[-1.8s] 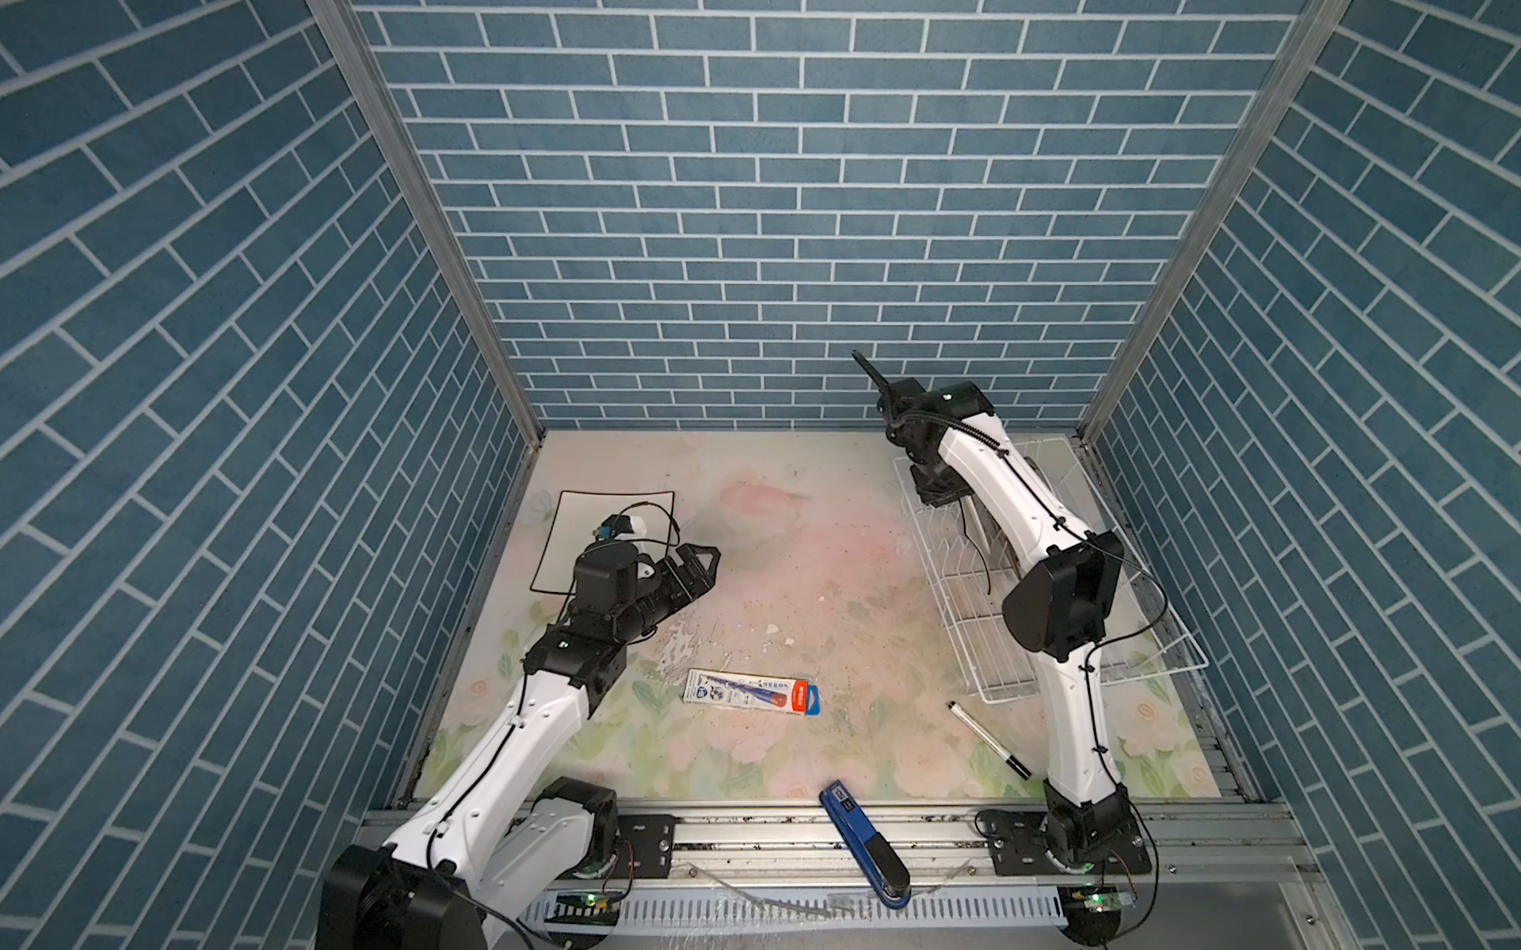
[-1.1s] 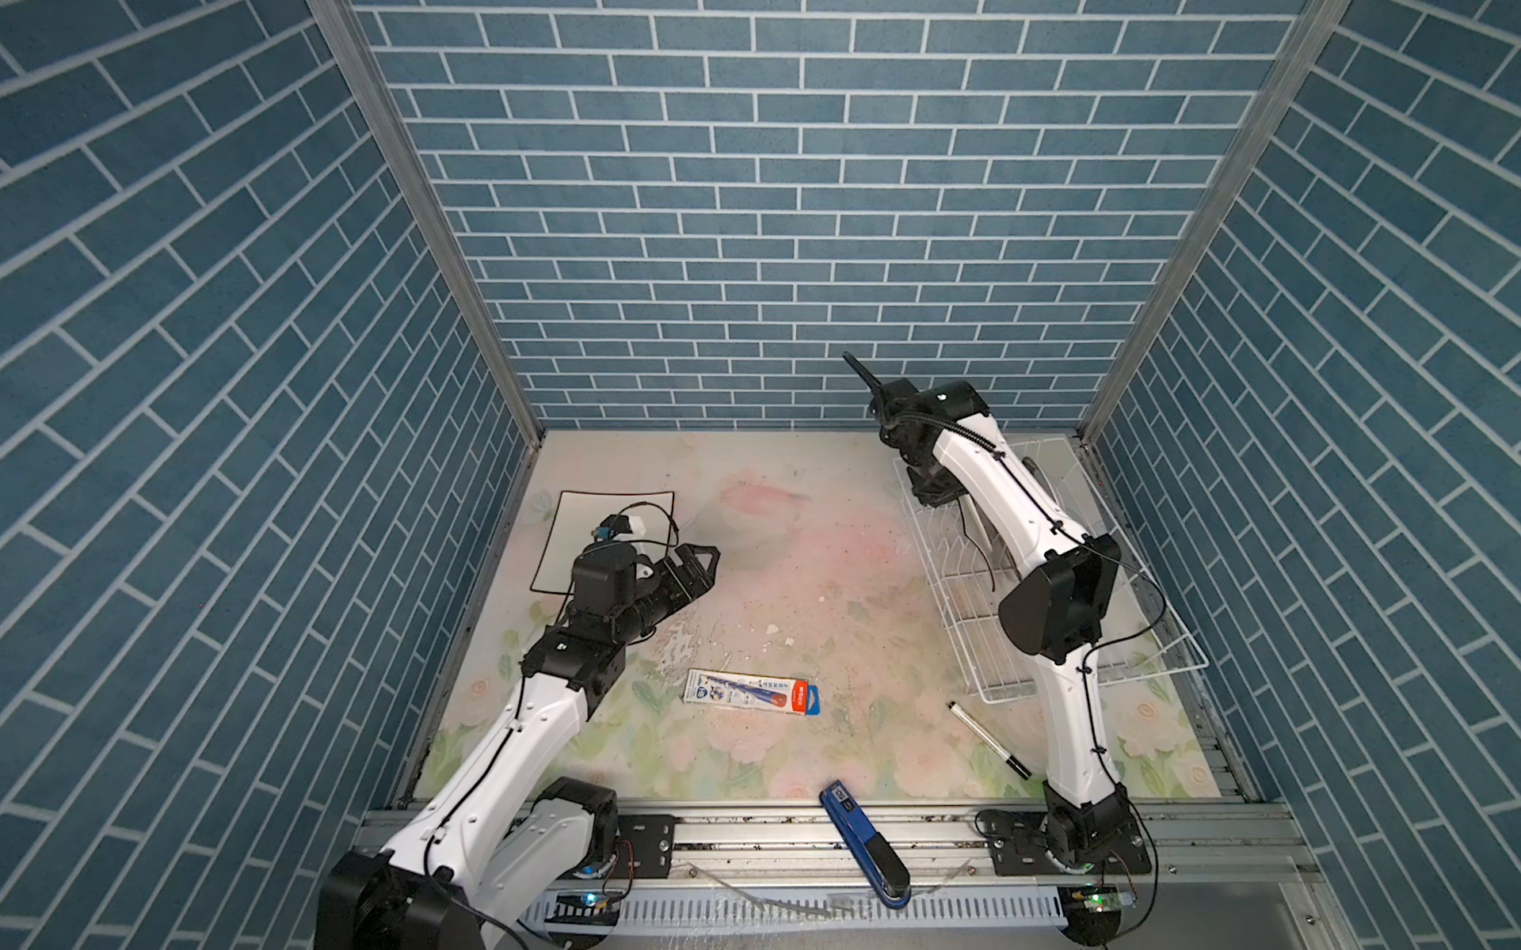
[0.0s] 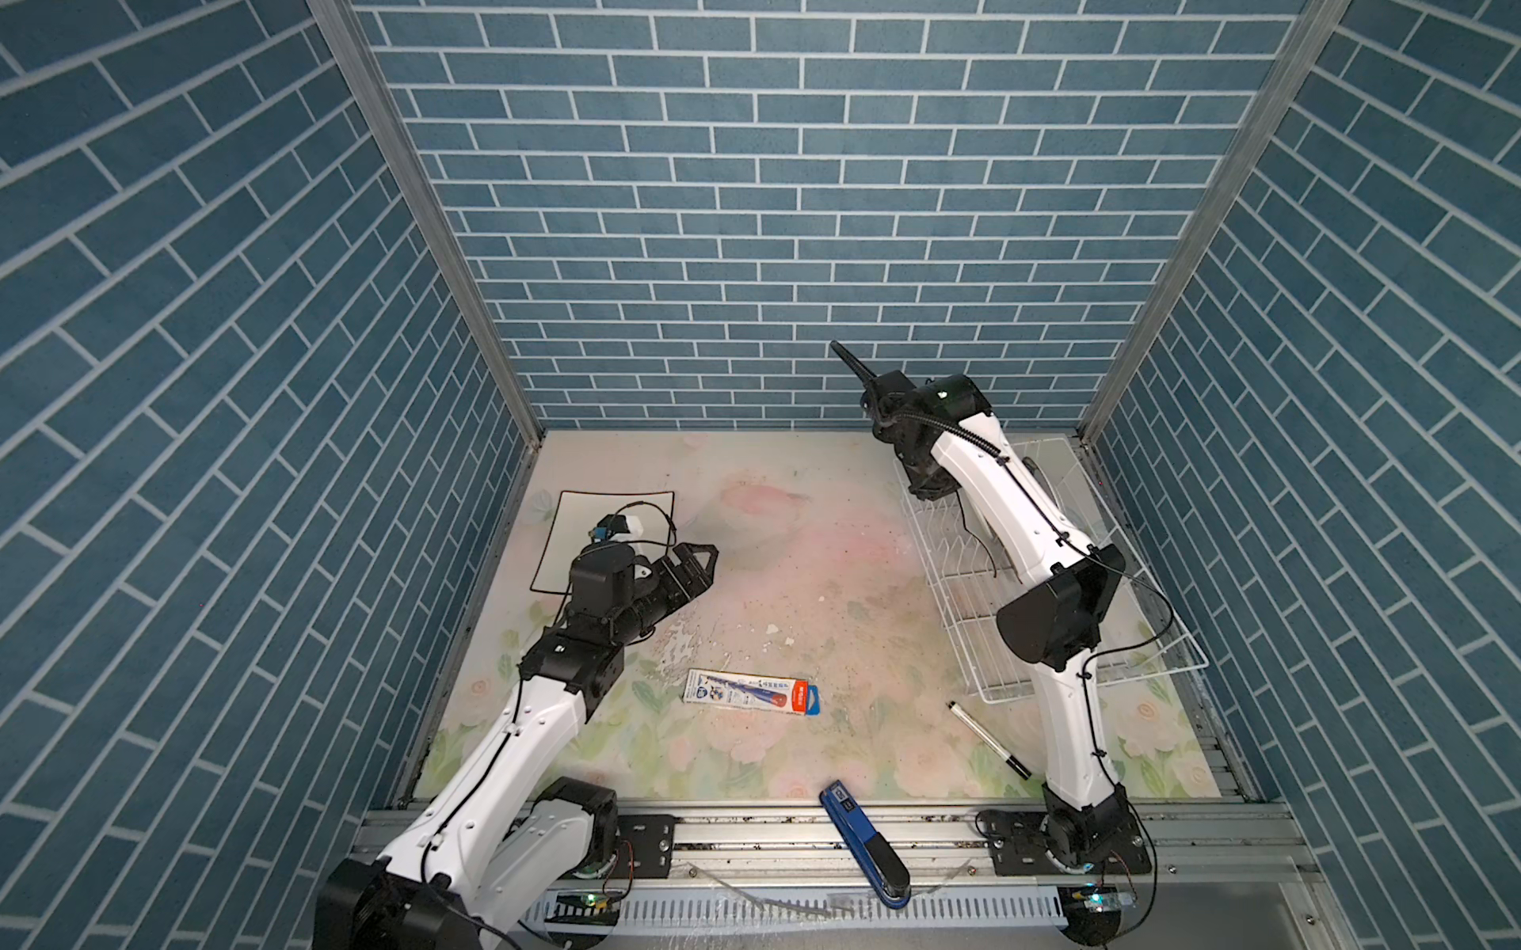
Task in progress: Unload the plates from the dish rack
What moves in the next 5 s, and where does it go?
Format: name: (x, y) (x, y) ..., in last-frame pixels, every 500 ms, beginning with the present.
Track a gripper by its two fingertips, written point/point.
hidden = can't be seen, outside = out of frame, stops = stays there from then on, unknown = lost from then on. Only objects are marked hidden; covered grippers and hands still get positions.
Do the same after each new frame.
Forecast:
white square plate with black rim: (955, 503) (955, 499) (953, 494) (948, 486) (942, 477) (926, 479) (900, 507) (876, 526) (855, 537) (848, 534) (843, 527)
robot's left gripper: (679, 577)/(716, 551) (677, 576)/(714, 549) (679, 578)/(717, 552) (680, 581)/(719, 556) (678, 590)/(717, 564) (692, 570)/(730, 547) (705, 563)/(741, 541) (723, 561)/(758, 541) (741, 567)/(773, 547) (757, 561)/(787, 542) (769, 548)/(794, 529)
robot's right gripper: (959, 478)/(967, 474) (961, 474)/(969, 470) (958, 471)/(966, 467) (950, 468)/(959, 464) (940, 464)/(950, 459) (944, 470)/(954, 466) (921, 507)/(929, 506) (897, 531)/(904, 532) (886, 533)/(892, 535) stops

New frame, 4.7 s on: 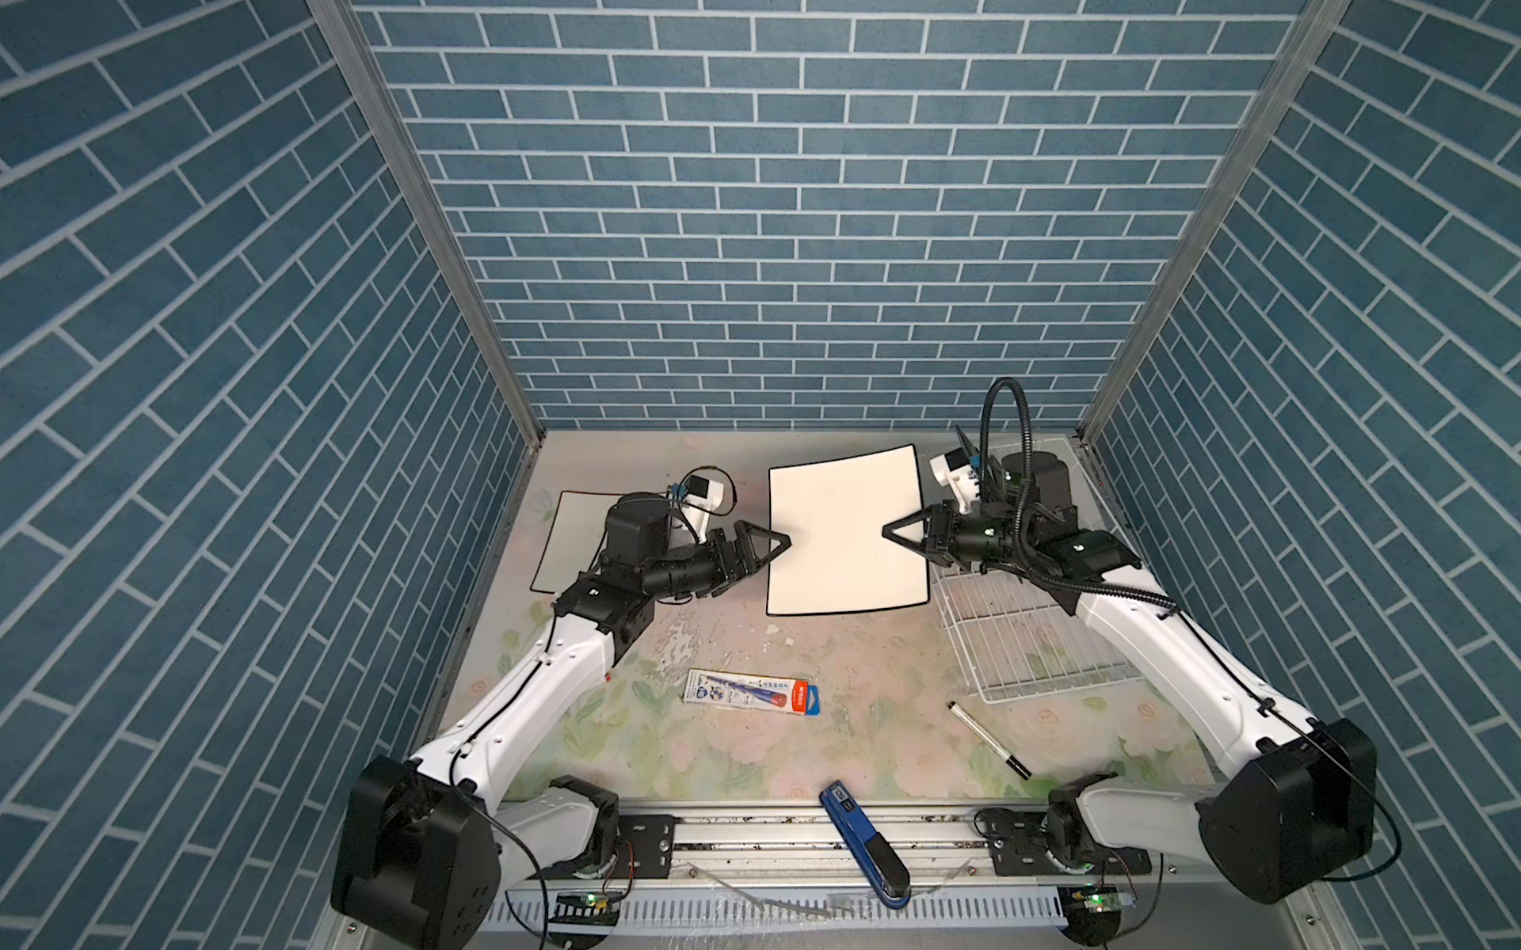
white square plate with black rim: (846, 532) (841, 525) (839, 515) (839, 515) (839, 512) (839, 503) (839, 504) (825, 499) (762, 506) (674, 526) (606, 556)
robot's left gripper: (761, 560)/(789, 542) (771, 543)/(794, 524) (778, 539)/(795, 521) (784, 529)/(794, 515) (789, 519)/(797, 507) (792, 511)/(795, 504) (793, 511)/(795, 508) (786, 510)/(788, 506) (713, 507)/(715, 502) (649, 550)/(651, 544) (599, 590)/(601, 584)
robot's right gripper: (885, 530)/(888, 533) (882, 522)/(884, 526) (880, 512)/(881, 516) (880, 513)/(881, 517) (882, 510)/(883, 514) (883, 502)/(884, 505) (885, 495)/(885, 510) (906, 479)/(905, 505) (932, 466)/(931, 492) (942, 463)/(939, 488) (952, 460)/(948, 484)

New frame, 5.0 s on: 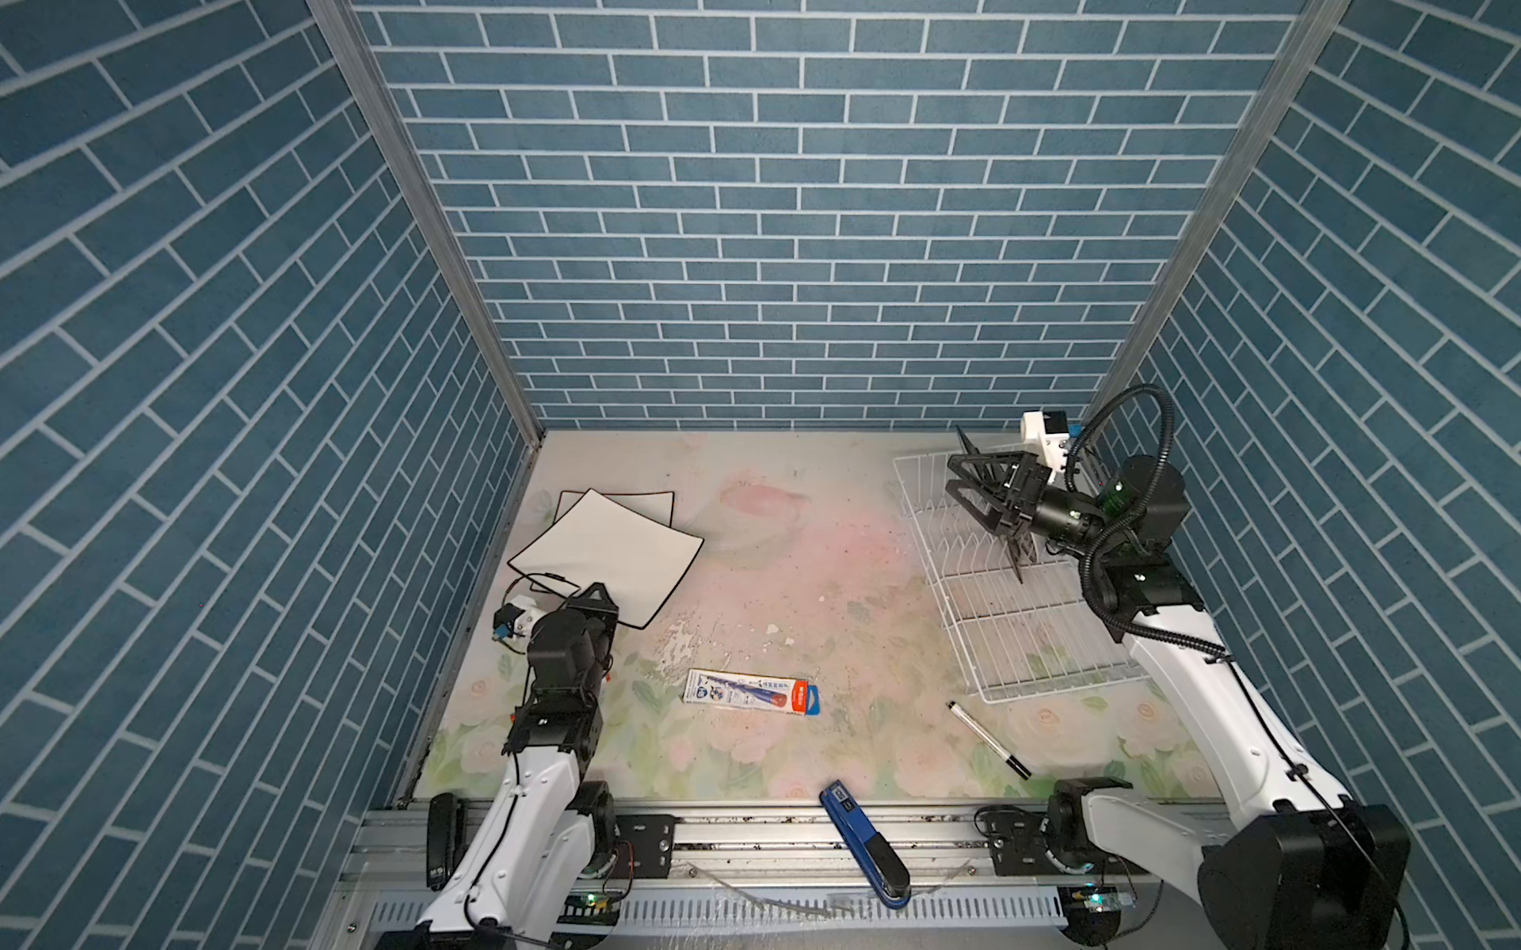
white square plate with black rim: (606, 556) (586, 552) (572, 560) (568, 560) (580, 543) (582, 530) (594, 539) stops
robot's left gripper: (599, 590)/(601, 584) (578, 591)/(578, 586) (563, 602)/(562, 596) (571, 600)/(571, 594) (582, 582)/(581, 576) (581, 568)/(580, 563) (592, 574)/(592, 568) stops

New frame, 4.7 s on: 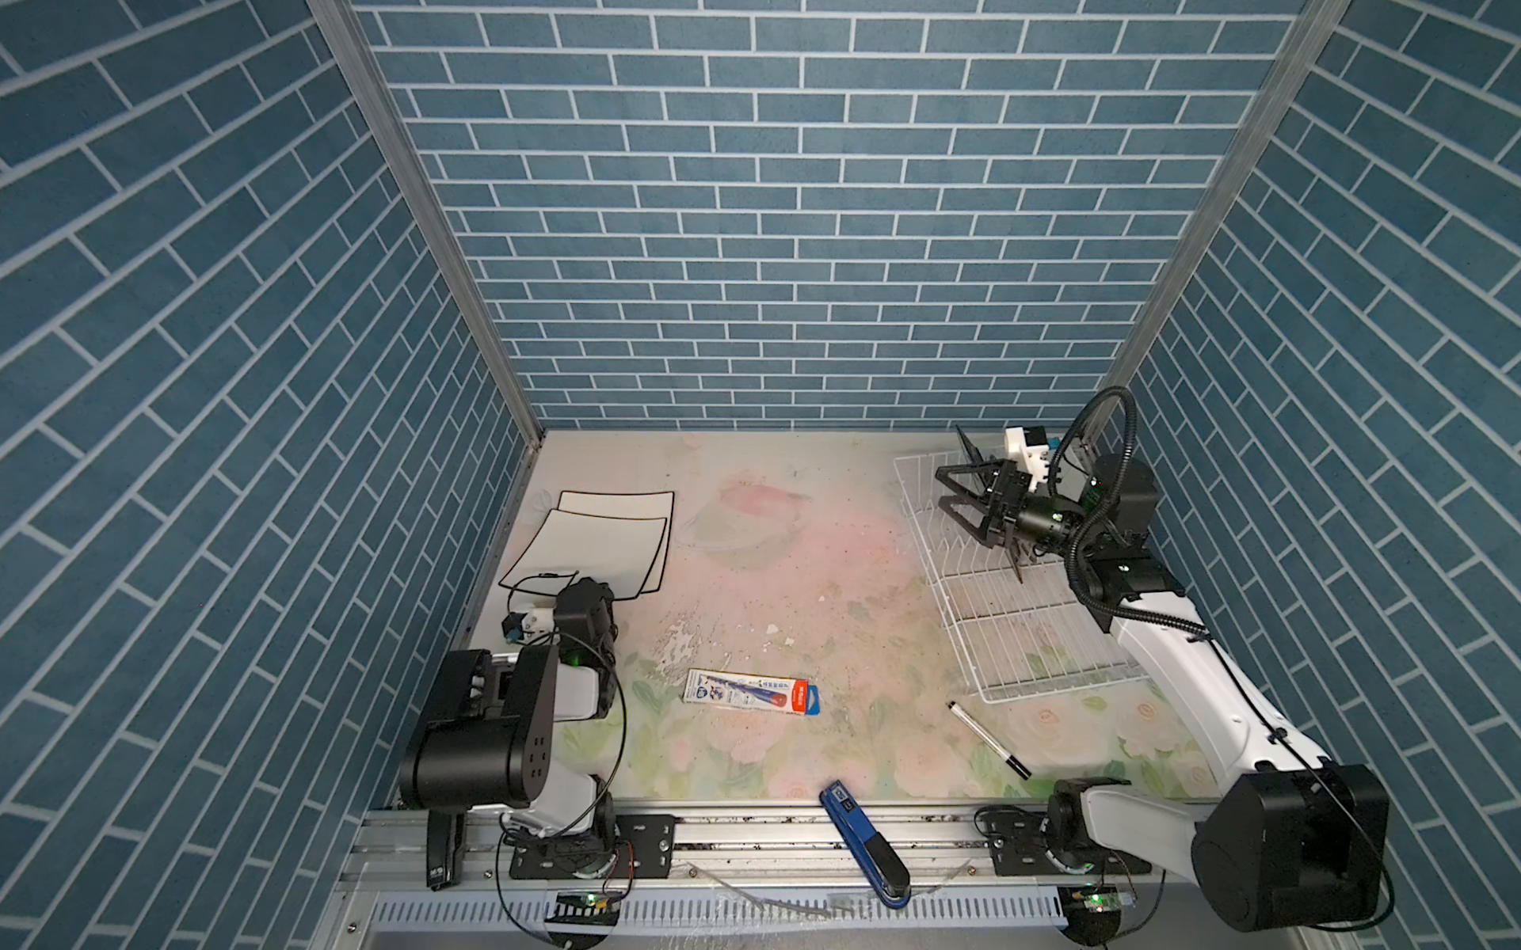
robot's left gripper: (586, 585)/(586, 579) (589, 583)/(588, 577) (591, 577)/(590, 571) (591, 576)/(589, 556) (592, 584)/(589, 553) (603, 579)/(601, 543) (611, 583)/(609, 543) stops

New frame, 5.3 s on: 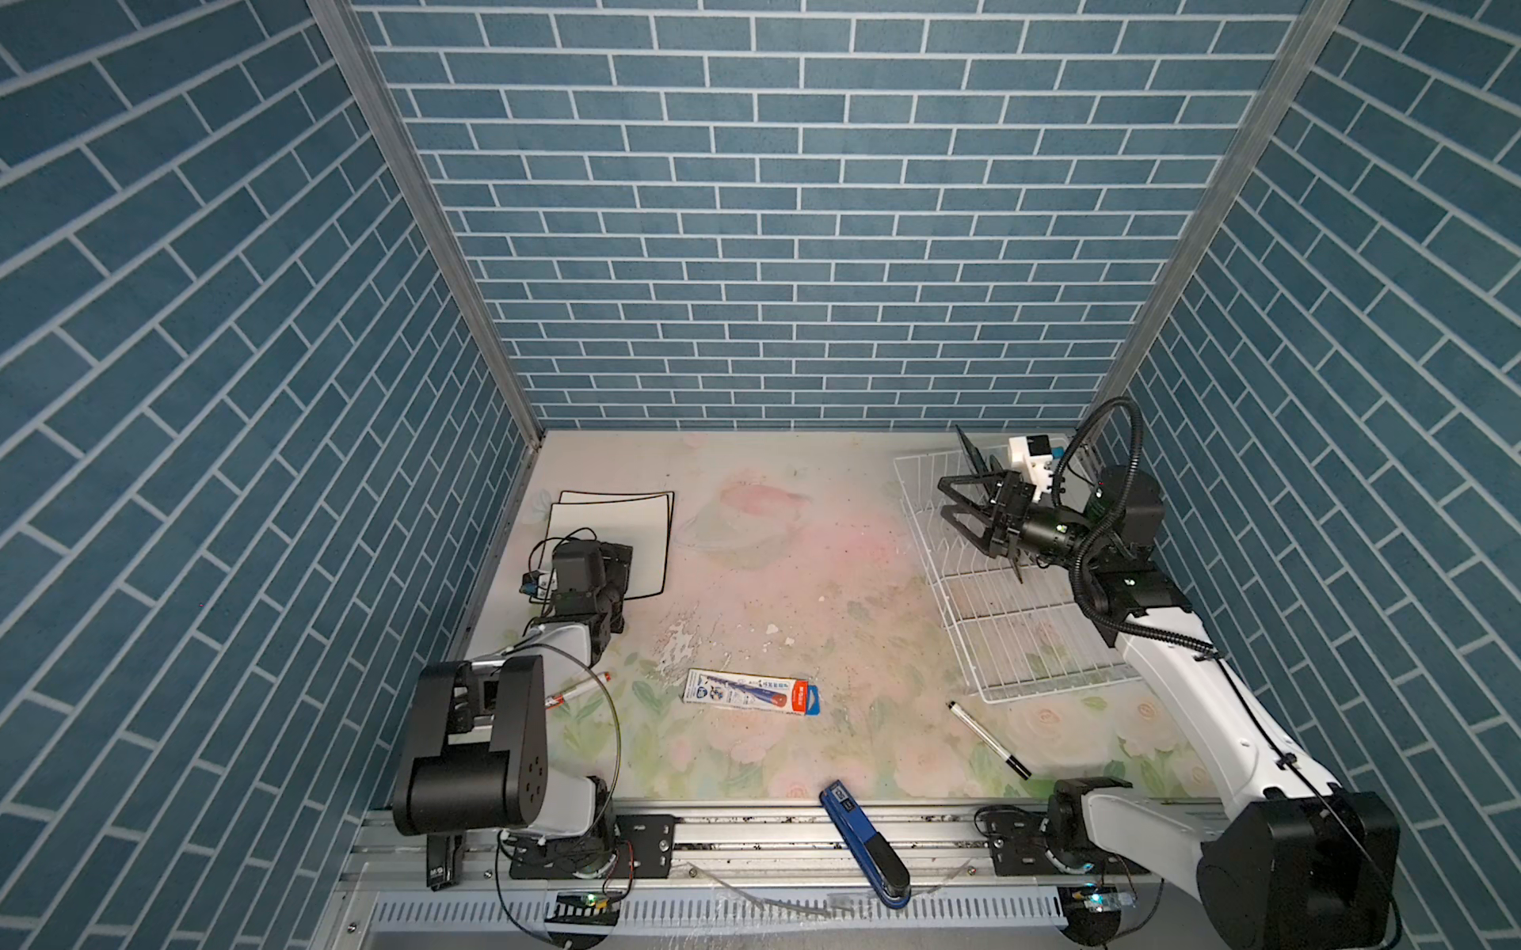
robot's left gripper: (613, 601)/(619, 547) (598, 606)/(609, 551) (585, 603)/(601, 547) (583, 601)/(601, 547) (581, 600)/(601, 546) (580, 590)/(601, 537) (568, 579)/(591, 525) (585, 550)/(630, 509) (665, 544)/(718, 524) (702, 559)/(755, 544) (708, 566)/(762, 553)
robot's right gripper: (942, 482)/(943, 509) (941, 484)/(943, 511) (941, 484)/(943, 511) (941, 484)/(943, 511) (941, 484)/(943, 511) (941, 484)/(943, 511) (941, 484)/(943, 511) (948, 498)/(966, 525) (991, 525)/(1038, 547) (991, 538)/(1050, 544) (984, 542)/(1043, 542)

